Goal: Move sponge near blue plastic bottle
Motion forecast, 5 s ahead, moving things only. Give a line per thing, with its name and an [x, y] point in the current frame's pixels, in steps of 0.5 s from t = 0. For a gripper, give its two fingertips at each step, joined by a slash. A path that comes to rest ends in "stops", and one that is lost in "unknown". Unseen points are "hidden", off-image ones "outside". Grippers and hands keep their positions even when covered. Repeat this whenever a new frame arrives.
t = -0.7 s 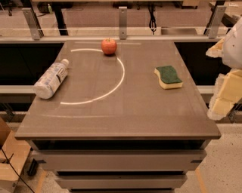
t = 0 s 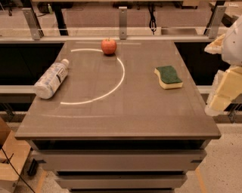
robot gripper: [210, 113]/[206, 50] [206, 105]/[205, 45] [202, 102]/[204, 46] [184, 92]/[194, 45] [169, 84]/[185, 44] [166, 83]/[182, 47] [163, 83]/[180, 50] [161, 84]/[180, 53] [160, 85]/[179, 58] [159, 86]/[178, 62] [158, 85]/[173, 64]

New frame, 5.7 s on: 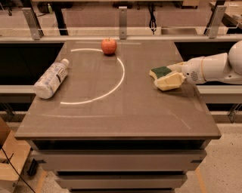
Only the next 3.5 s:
green and yellow sponge: [164, 78] [155, 68] [153, 64] [133, 62] [111, 62] [90, 65] [79, 73] [77, 80]
robot gripper: [156, 84]/[167, 68] [148, 74]/[157, 57] [146, 71]/[155, 54] [127, 69]/[135, 50] [106, 69]/[112, 50] [86, 73]/[90, 53] [75, 80]/[78, 61] [74, 88]/[77, 67]

